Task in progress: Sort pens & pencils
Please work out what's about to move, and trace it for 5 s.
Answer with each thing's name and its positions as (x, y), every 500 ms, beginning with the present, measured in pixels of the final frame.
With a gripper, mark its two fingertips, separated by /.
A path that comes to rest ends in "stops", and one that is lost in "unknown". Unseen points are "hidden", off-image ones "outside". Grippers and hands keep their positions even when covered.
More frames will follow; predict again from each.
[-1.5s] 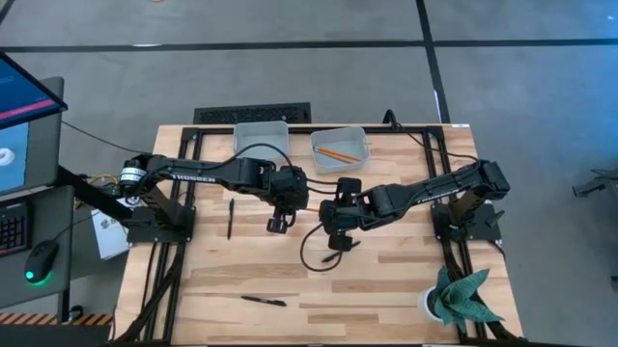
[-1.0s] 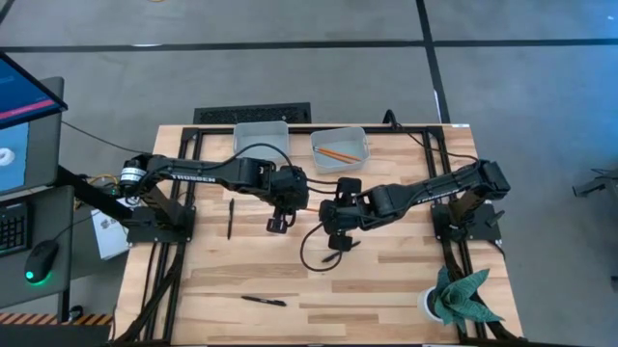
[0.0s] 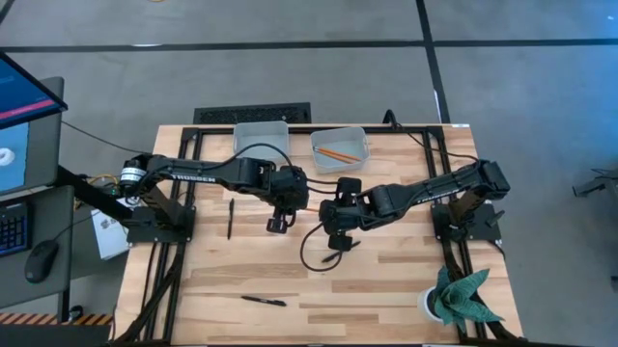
orange pencil: (310, 210) (310, 210) (311, 210) (315, 205) hidden (337, 155) (337, 149) (337, 142) (337, 149) stops
robot's left gripper: (298, 207)/(298, 208) (298, 207)/(298, 208) (299, 205)/(298, 210) (293, 199)/(292, 205) (288, 198)/(287, 204) (282, 199)/(281, 205) (283, 196)/(282, 202) stops
robot's right gripper: (329, 214)/(330, 211) (329, 214)/(330, 211) (329, 215)/(330, 211) (331, 209)/(331, 205) (341, 174)/(342, 171) (346, 159)/(348, 156) (344, 154)/(345, 152) (346, 150)/(348, 148) (347, 158)/(349, 156) stops

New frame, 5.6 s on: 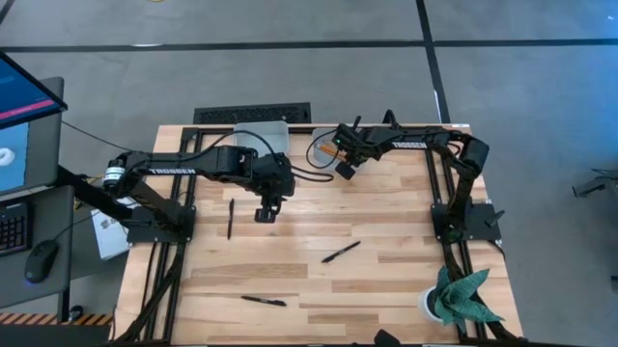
robot's left gripper: (287, 194)/(286, 200) (287, 194)/(287, 199) (288, 194)/(287, 199) (288, 193)/(287, 199) (288, 193)/(287, 199) (283, 200)/(284, 205) (258, 199)/(260, 204) (241, 200)/(244, 204) (230, 200)/(235, 203) (226, 208)/(235, 212) (225, 208)/(235, 211)
robot's right gripper: (352, 157)/(354, 155) (352, 157)/(354, 155) (352, 158)/(354, 154) (347, 153)/(353, 146) (345, 135)/(352, 128) (339, 163)/(345, 155) (333, 185)/(338, 176) (333, 185)/(338, 176) (327, 190)/(332, 181) (328, 185)/(333, 176) (328, 184)/(333, 175)

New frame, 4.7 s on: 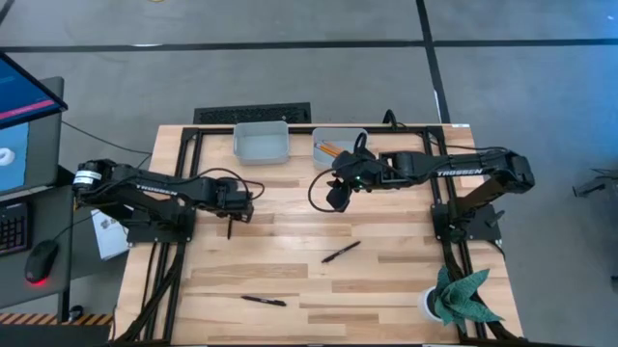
robot's left gripper: (227, 207)/(236, 210) (225, 207)/(234, 210) (229, 207)/(239, 209) (230, 208)/(239, 211) (230, 208)/(239, 210) (230, 209)/(239, 210) (234, 210)/(239, 211) (235, 209)/(239, 210) (236, 209)/(239, 210) (236, 209)/(239, 210) (244, 205)/(246, 206)

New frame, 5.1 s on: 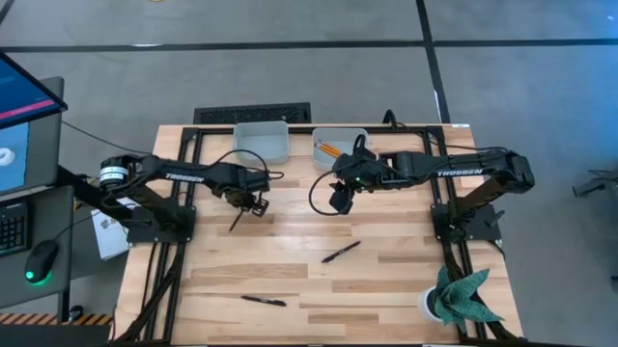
black pen: (240, 214) (249, 193) (253, 154) (254, 135) (259, 140) (262, 143) (265, 147) stops
robot's left gripper: (245, 204)/(247, 205) (259, 185)/(261, 187) (259, 147)/(261, 150) (261, 130)/(262, 133) (267, 137)/(267, 140) (268, 140)/(269, 142) (271, 143)/(271, 147) (269, 141)/(270, 146) (267, 132)/(268, 137) (261, 113)/(264, 118) (271, 142)/(273, 146)

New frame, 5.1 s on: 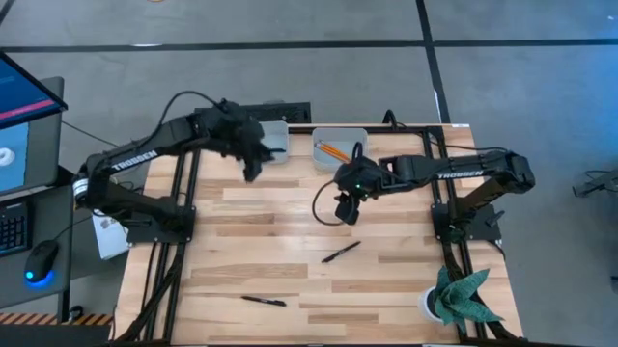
robot's left gripper: (273, 153)/(274, 158) (277, 200)/(277, 206) (269, 213)/(269, 218) (267, 215)/(267, 220) (268, 214)/(269, 220) stops
robot's right gripper: (335, 199)/(339, 189) (338, 221)/(340, 209) (339, 223)/(341, 211) (340, 229)/(342, 213) (344, 244)/(343, 227) (349, 257)/(346, 242) (347, 258)/(345, 243) (345, 258)/(343, 244) (342, 252)/(341, 245) (342, 253)/(341, 247) (334, 248)/(334, 244)

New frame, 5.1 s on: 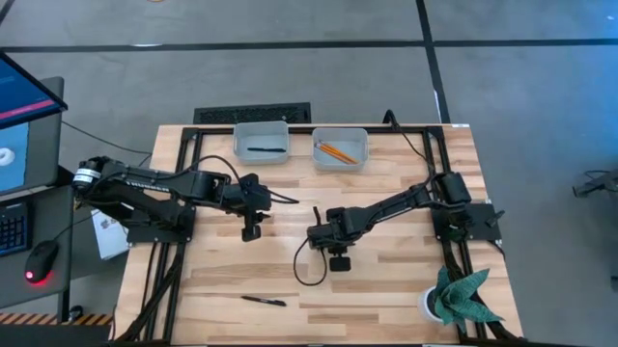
black pen: (335, 246) (329, 240) hidden (286, 152) (280, 144) (274, 135) (271, 132) (267, 129) (263, 125) (260, 126) (258, 130)
robot's left gripper: (270, 210)/(270, 216) (268, 204)/(269, 209) (256, 169)/(258, 175) (245, 141)/(248, 146) (242, 133)/(246, 138) (242, 133)/(246, 137) (242, 127)/(246, 131) (248, 117)/(254, 123) (241, 112)/(247, 119) (241, 117)/(250, 130) (245, 116)/(253, 130)
robot's right gripper: (333, 248)/(333, 244) (326, 239)/(325, 235) (300, 204)/(300, 200) (283, 151)/(284, 147) (271, 134)/(273, 130) (271, 135)/(273, 131) (270, 136)/(272, 132) (263, 129)/(265, 125) (262, 127)/(264, 123) (256, 125)/(258, 121) (254, 131)/(256, 127)

